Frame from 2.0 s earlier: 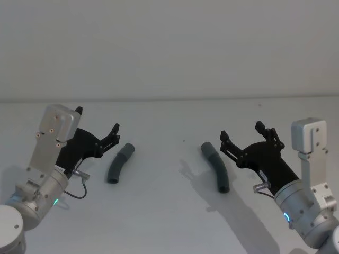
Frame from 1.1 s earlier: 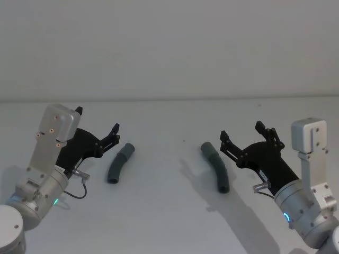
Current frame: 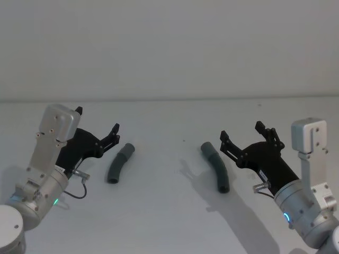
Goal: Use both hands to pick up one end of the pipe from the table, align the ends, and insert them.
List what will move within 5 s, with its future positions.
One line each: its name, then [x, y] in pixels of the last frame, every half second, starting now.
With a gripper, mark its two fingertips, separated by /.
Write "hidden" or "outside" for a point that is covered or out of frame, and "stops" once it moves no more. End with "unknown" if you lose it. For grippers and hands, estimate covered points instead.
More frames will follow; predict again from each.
robot's left gripper: [111, 94]/[144, 113] [111, 94]/[144, 113] [117, 97]/[149, 115] [120, 104]/[150, 122] [119, 109]/[148, 124] [128, 114]/[156, 129] [131, 119]/[157, 135] [134, 125]/[160, 140] [136, 127]/[161, 142] [137, 128]/[162, 144] [140, 130]/[160, 143]

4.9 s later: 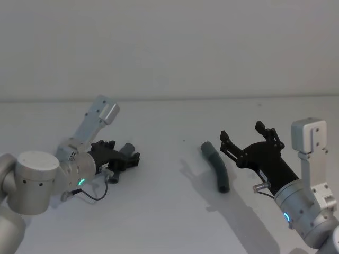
dark hose with white connector: [120, 161] [118, 160] [118, 159] [120, 154] [129, 140] [138, 130] [142, 128] [146, 126] [149, 124] stops
robot's left gripper: [139, 130]/[161, 143] [144, 133]/[155, 140] [145, 134]/[154, 140] [147, 129]/[156, 135] [160, 116]/[167, 123] [174, 107]/[180, 117] [185, 103]/[189, 114] [189, 102]/[191, 114] stops
robot's right gripper: [242, 130]/[277, 122] [242, 130]/[277, 122] [242, 130]/[277, 122] [242, 130]/[277, 122] [242, 130]/[277, 122] [241, 133]/[275, 125] [232, 142]/[264, 132] [221, 148]/[251, 137] [220, 152]/[249, 141] [220, 155]/[248, 145] [219, 158]/[247, 148]

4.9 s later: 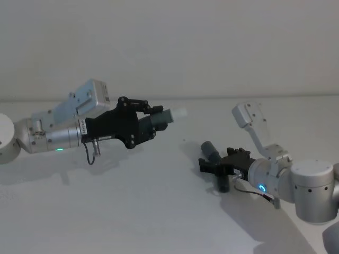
plain dark curved hose: [218, 166] [218, 166] [218, 166] [221, 164] [222, 153] [225, 137] [227, 121] [235, 105] [242, 101] [240, 102] [233, 104]
robot's right gripper: [219, 158]/[247, 148] [220, 157]/[245, 149] [226, 155]/[239, 150] [229, 153]/[237, 150] [230, 144]/[237, 139] [230, 129]/[236, 123] [233, 112]/[237, 103] [243, 96]/[245, 85] [256, 95]/[255, 84] [251, 100]/[249, 89] [243, 100]/[241, 89]

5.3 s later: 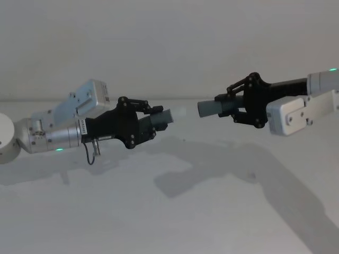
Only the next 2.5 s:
plain dark curved hose: [230, 104] [226, 105] [222, 106] [219, 106] [216, 106] [212, 105]
robot's right gripper: [241, 101]/[239, 90] [235, 102]/[233, 91] [231, 104]/[229, 93] [229, 103]/[227, 92] [226, 101]/[224, 90] [223, 102]/[221, 91]

